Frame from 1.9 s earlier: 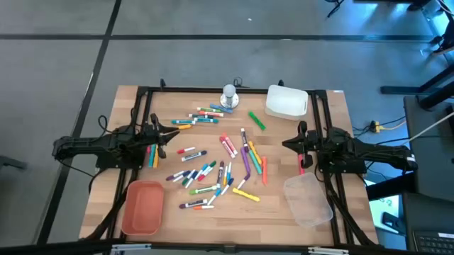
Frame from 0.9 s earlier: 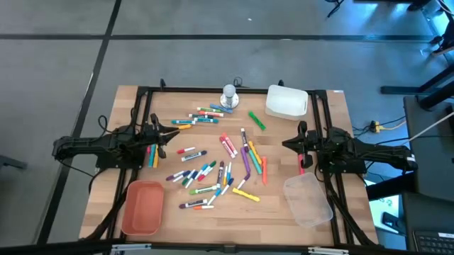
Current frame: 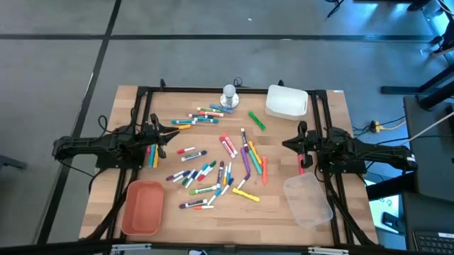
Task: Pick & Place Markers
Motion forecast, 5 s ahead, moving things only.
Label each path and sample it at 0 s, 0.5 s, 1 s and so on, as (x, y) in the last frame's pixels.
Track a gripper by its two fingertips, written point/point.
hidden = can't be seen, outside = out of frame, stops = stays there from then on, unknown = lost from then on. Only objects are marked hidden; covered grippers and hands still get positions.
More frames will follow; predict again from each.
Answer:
green marker: (257, 120) (257, 120) (257, 120) (257, 120) (257, 120) (257, 120) (257, 120) (257, 120) (256, 123) (269, 115) (279, 114)
robot's left gripper: (179, 129)/(179, 132) (179, 129)/(179, 132) (178, 128)/(179, 130) (179, 125)/(180, 128) (181, 120)/(182, 122) (181, 116)/(182, 118) (182, 117)/(184, 122) (180, 112)/(183, 116) (178, 107)/(180, 111) stops
robot's right gripper: (281, 146)/(281, 144) (281, 146)/(281, 145) (283, 132)/(283, 132) (280, 131)/(280, 130) (268, 135)/(268, 133) (253, 122)/(256, 120) (252, 119)/(254, 117) (252, 121)/(256, 117) (253, 127)/(255, 126) (264, 115)/(265, 113) (282, 111)/(284, 108)

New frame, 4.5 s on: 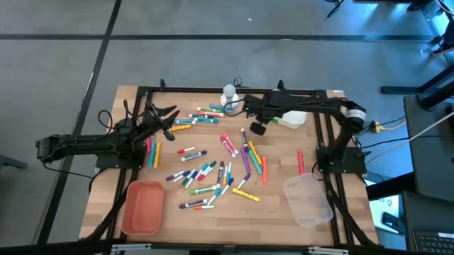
green marker: (269, 115) (279, 114) (285, 112) (286, 110) (288, 107) hidden hidden hidden (288, 107) stops
golden yellow marker: (255, 152) (255, 152) (256, 152) (257, 153) (258, 153) hidden hidden hidden (288, 114) stops
pink marker: (301, 162) (301, 162) (301, 162) (301, 162) (301, 162) (301, 162) (301, 162) (301, 162) (301, 162) (308, 163) (311, 162)
orange marker: (264, 170) (264, 170) (265, 170) (267, 170) (270, 170) (272, 170) (274, 170) (277, 170) (274, 169) (269, 169) (263, 168)
robot's left gripper: (177, 106)/(180, 110) (177, 105)/(179, 109) (180, 108)/(183, 111) (183, 110)/(185, 113) (184, 108)/(186, 111) (185, 108)/(188, 111) (186, 108)/(188, 111) (186, 109)/(189, 112) (187, 110)/(189, 113) stops
robot's right gripper: (264, 115)/(265, 113) (282, 111)/(284, 108) (266, 118)/(273, 112) (252, 148)/(257, 142) (256, 153)/(260, 149) (263, 147)/(264, 145) (287, 111)/(289, 109) (282, 117)/(288, 111) (290, 150)/(298, 145) (299, 161)/(306, 157) (297, 161)/(305, 158)

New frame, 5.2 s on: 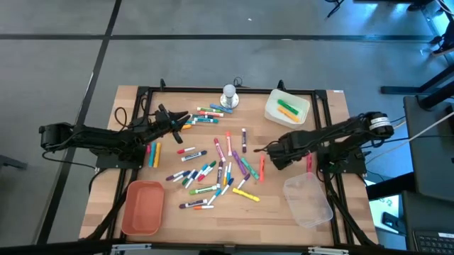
pink marker: (309, 162) (306, 162) (304, 162) hidden hidden hidden (288, 114) stops
orange marker: (262, 168) (265, 169) (268, 169) (265, 169) (264, 168) (267, 168) (265, 169) (266, 169) (272, 170) (276, 171) hidden
robot's left gripper: (189, 112)/(191, 115) (187, 109)/(189, 112) (185, 107)/(187, 110) stops
robot's right gripper: (290, 159)/(298, 155) (302, 168)/(310, 164) (301, 171)/(305, 168) (288, 156)/(290, 155) (282, 118)/(284, 115) (286, 113)/(289, 110) (266, 150)/(270, 148) (264, 158)/(268, 156) (263, 162)/(267, 160) (269, 160)/(271, 155) (270, 181)/(270, 171)

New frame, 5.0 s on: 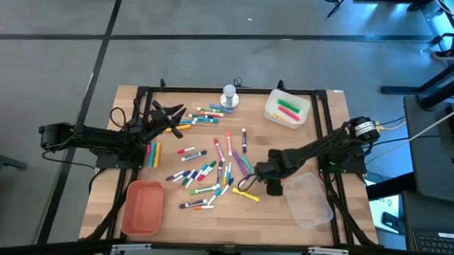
orange marker: hidden hidden (273, 166) (279, 137) (285, 108) stops
robot's right gripper: (270, 181)/(270, 171) (271, 182)/(271, 177) (266, 167)/(266, 164) (267, 126)/(267, 124) (281, 107)/(282, 105) (277, 113)/(282, 105) (253, 145)/(259, 139) (248, 163)/(253, 156) (245, 169)/(250, 163) (249, 170)/(253, 165) (251, 168)/(253, 166)

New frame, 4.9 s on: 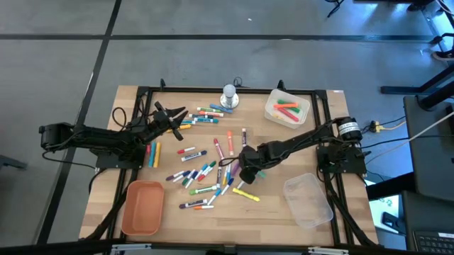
teal marker: (255, 169) (255, 169) hidden hidden hidden hidden hidden hidden hidden (291, 118) (291, 118)
robot's right gripper: (251, 168)/(253, 166) (252, 168)/(253, 166) (250, 162)/(251, 159) (252, 156)/(254, 154) (253, 155)/(255, 153) (265, 143)/(267, 140) (281, 102)/(283, 99) (283, 98)/(287, 94) (248, 146)/(251, 138) (243, 167)/(240, 159) (243, 166)/(239, 158)

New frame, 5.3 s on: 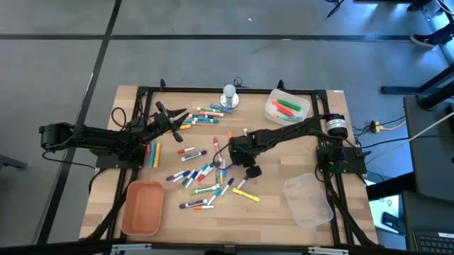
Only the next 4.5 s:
purple marker: (236, 162) (235, 157) (250, 144) (268, 130) hidden (288, 114) stops
robot's right gripper: (243, 163)/(242, 160) (241, 159)/(241, 156) (241, 147)/(241, 144) (277, 107)/(278, 104) (287, 111)/(292, 105) (258, 129)/(263, 125) (237, 144)/(242, 140) (247, 188)/(249, 181) (248, 199)/(249, 192) (251, 195)/(251, 193)

